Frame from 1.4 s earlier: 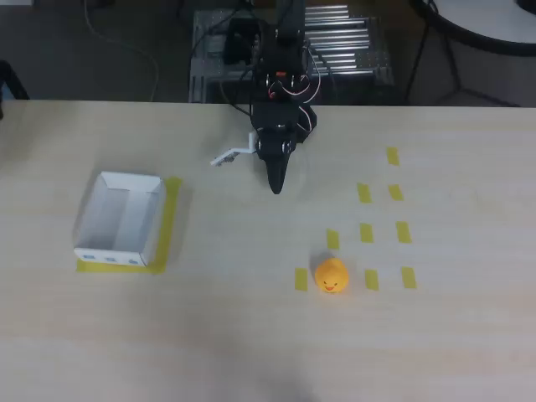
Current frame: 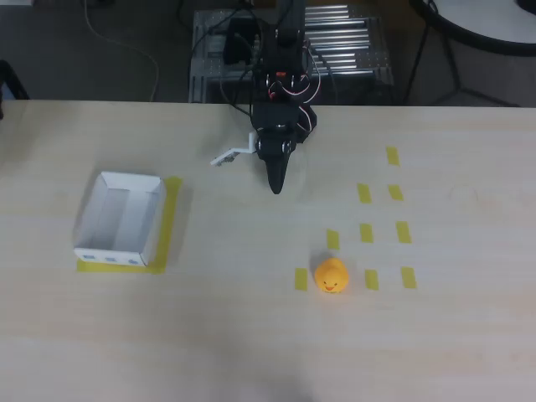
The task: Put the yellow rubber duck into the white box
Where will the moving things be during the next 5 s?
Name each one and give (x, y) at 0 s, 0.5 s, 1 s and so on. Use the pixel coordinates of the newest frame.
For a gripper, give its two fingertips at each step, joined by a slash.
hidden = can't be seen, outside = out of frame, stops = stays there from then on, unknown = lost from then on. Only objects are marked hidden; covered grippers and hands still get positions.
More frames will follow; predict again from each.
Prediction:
yellow rubber duck: (332, 276) (332, 276) (332, 276) (332, 276) (332, 276) (332, 276) (330, 273) (320, 263) (246, 193) (111, 132) (115, 203)
gripper: (278, 195)/(278, 195) (278, 195)/(278, 195) (278, 195)/(278, 195) (278, 195)/(278, 195) (277, 198)/(277, 199) (313, 231)/(345, 266) (316, 254)/(350, 294) (316, 266)/(327, 280) (240, 181)/(241, 184) (92, 147)/(86, 147) (120, 209)/(115, 212)

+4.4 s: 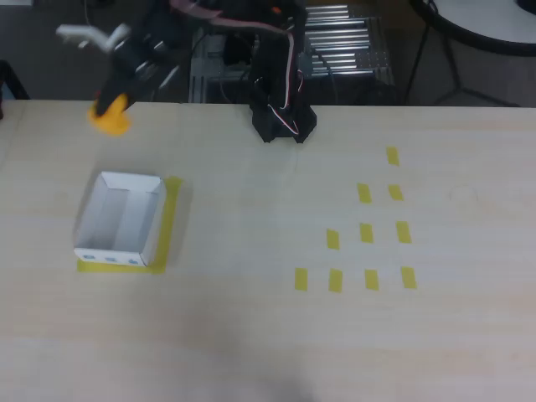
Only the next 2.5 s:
yellow rubber duck: (110, 115) (116, 200) (115, 213) (114, 220) stops
gripper: (104, 125)/(98, 124) (115, 203)/(110, 206) (119, 212)/(102, 231) (115, 153)/(108, 153) (276, 183)/(276, 183) (281, 197)/(281, 197)

